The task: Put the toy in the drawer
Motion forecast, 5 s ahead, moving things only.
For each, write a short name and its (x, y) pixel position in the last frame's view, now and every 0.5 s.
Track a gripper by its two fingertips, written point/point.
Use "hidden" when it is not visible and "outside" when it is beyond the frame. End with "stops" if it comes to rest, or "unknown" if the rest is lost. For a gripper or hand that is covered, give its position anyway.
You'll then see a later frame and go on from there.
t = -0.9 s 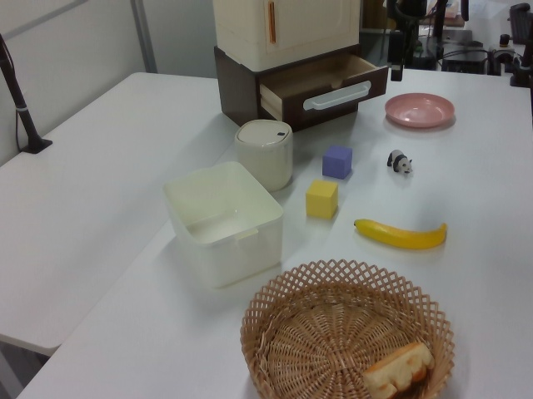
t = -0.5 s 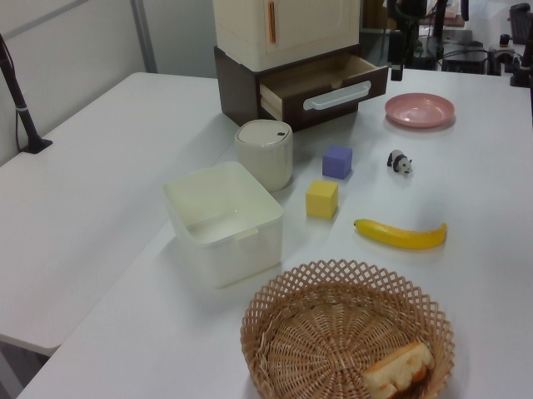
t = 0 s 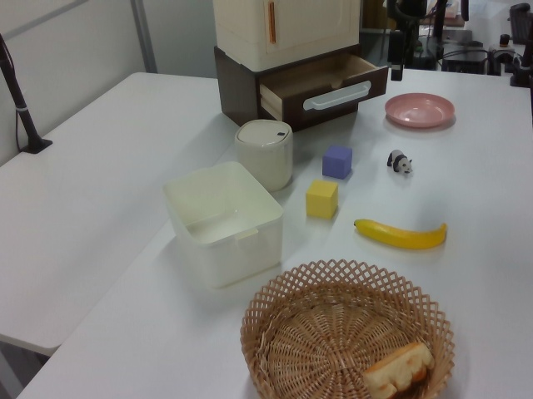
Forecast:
black and white panda toy: (400, 162) (400, 162) (400, 162) (400, 162) (400, 162) (400, 162) (398, 122) (377, 80) (362, 64) (347, 56) (338, 64)
black robot gripper: (396, 80)/(408, 66) (401, 72)/(416, 58) (401, 69)/(420, 56) (396, 111)/(422, 99) (387, 150)/(417, 141) (392, 164)/(406, 158) (391, 124)/(404, 119) (372, 82)/(382, 77) (357, 66)/(365, 60) (347, 59)/(349, 52) (342, 67)/(337, 59)

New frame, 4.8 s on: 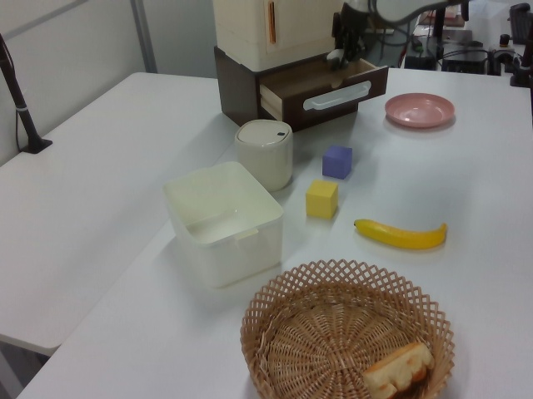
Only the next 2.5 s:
black and white panda toy: (340, 59) (335, 77) (340, 83) stops
black robot gripper: (343, 62)/(340, 56) (340, 77)/(331, 67) (340, 72)/(327, 62) (339, 65)/(334, 53) (349, 68)/(354, 53) (361, 74)/(365, 58)

